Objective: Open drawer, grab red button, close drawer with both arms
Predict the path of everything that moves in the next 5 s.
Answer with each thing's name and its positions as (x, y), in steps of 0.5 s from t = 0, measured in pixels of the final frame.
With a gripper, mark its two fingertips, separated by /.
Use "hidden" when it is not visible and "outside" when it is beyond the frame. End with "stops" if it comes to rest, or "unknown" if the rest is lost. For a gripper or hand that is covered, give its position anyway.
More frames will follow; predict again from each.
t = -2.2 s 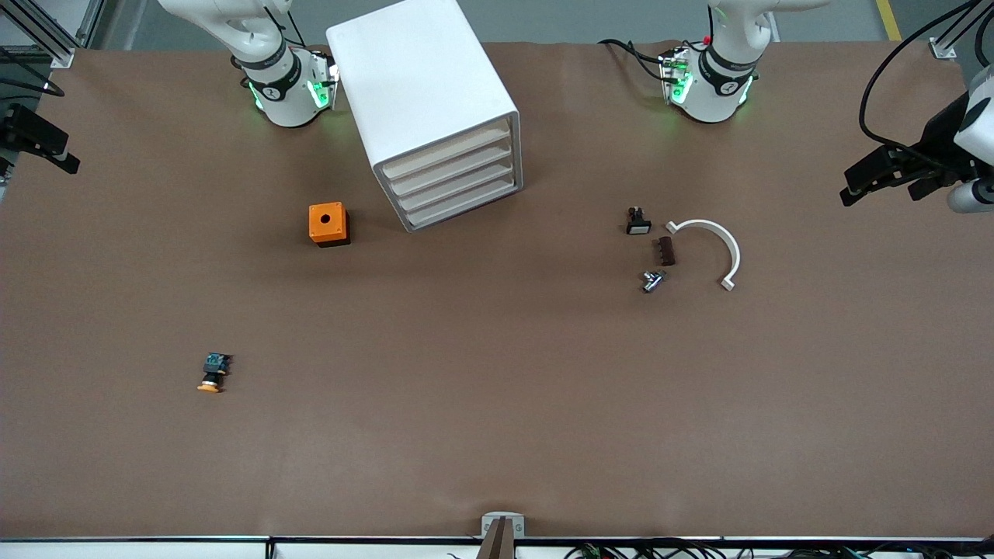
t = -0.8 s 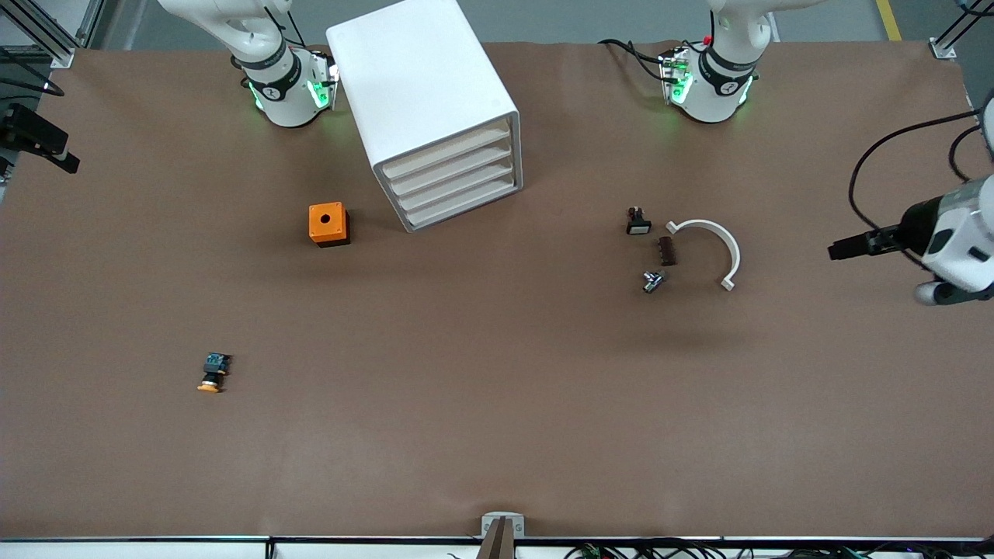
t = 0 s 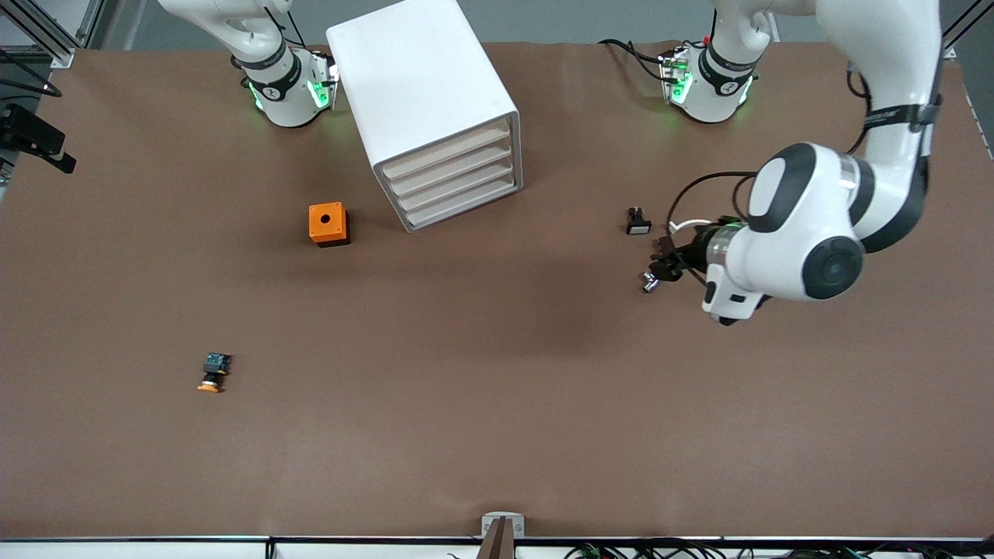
white drawer: (432, 116) (432, 116) (432, 116) (432, 116) (432, 116) (432, 117) (434, 124) (437, 132) (451, 159) (459, 176) (460, 179)
red push button: hidden hidden hidden hidden hidden hidden hidden (474, 151) (487, 174) (493, 188) (492, 191)
robot's left gripper: (657, 260)/(698, 233) (587, 261)/(608, 218) (535, 242)/(541, 203) (501, 217)/(502, 186) (487, 180)/(486, 160) (484, 161)/(483, 149) (484, 155)/(483, 151) (488, 167)/(488, 163) (508, 199)/(508, 196) (511, 212)/(511, 203) (517, 243)/(529, 210)
robot's right gripper: (5, 169)/(72, 168) (4, 169)/(72, 168) (3, 168)/(70, 168) outside/(67, 171) (17, 197)/(81, 198) (40, 227)/(100, 229) (56, 237)/(114, 242) (130, 227)/(180, 242) (234, 216)/(281, 240) (347, 190)/(387, 220) (421, 173)/(455, 205)

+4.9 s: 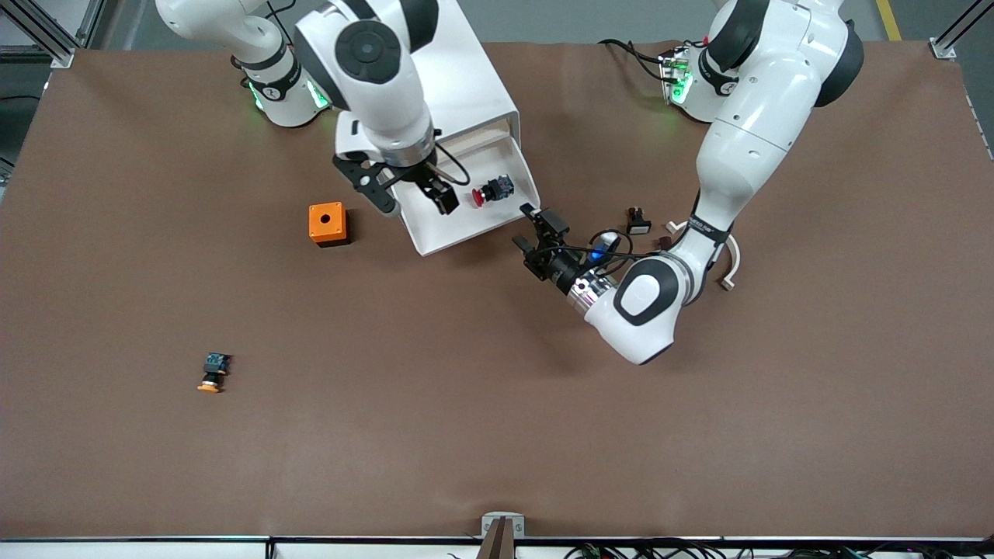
white drawer: (460, 179) (460, 179) (460, 179) (460, 179) (460, 179) (460, 179) (460, 179) (460, 179) (460, 179) (453, 164) (439, 136)
red push button: (492, 191) (492, 191) (492, 191) (493, 192) (494, 197) (489, 202) (431, 257) (339, 315) (277, 352) (259, 368) (261, 370)
robot's left gripper: (515, 235)/(522, 207) (527, 261)/(552, 223) (551, 297)/(582, 265) (549, 327)/(584, 300) (547, 320)/(585, 296) (546, 319)/(584, 295) (541, 312)/(579, 289) (531, 304)/(568, 282) (492, 273)/(529, 251) (465, 242)/(501, 222) (447, 219)/(481, 197)
robot's right gripper: (410, 176)/(444, 208) (451, 173)/(480, 206) (478, 179)/(503, 211) (488, 176)/(510, 204) (495, 183)/(506, 197) (491, 187)/(503, 201) (433, 244)/(449, 255) (334, 300)/(353, 307) (270, 346)/(288, 350) (257, 361)/(275, 364) (254, 362)/(272, 363)

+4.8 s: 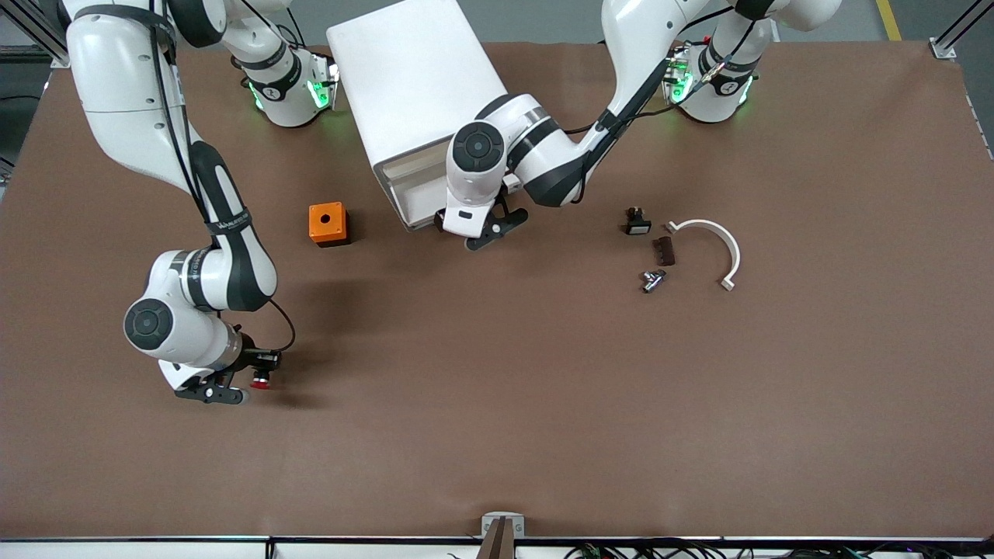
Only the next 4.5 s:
white drawer: (443, 144) (434, 123) stops
robot's left gripper: (451, 225)/(487, 204) (441, 210)/(474, 187) (437, 203)/(468, 177) (441, 216)/(472, 190) (494, 258)/(530, 227) (628, 245)/(671, 217) (750, 205)/(804, 188) (831, 188)/(889, 181) (846, 177)/(905, 171) (857, 182)/(918, 175)
robot's right gripper: (257, 362)/(275, 364) (255, 362)/(272, 364) (243, 364)/(279, 367) (232, 364)/(274, 367) (189, 341)/(237, 343) (110, 288)/(162, 291) (62, 256)/(120, 260) (43, 250)/(104, 254) (16, 202)/(80, 207) (7, 176)/(72, 180)

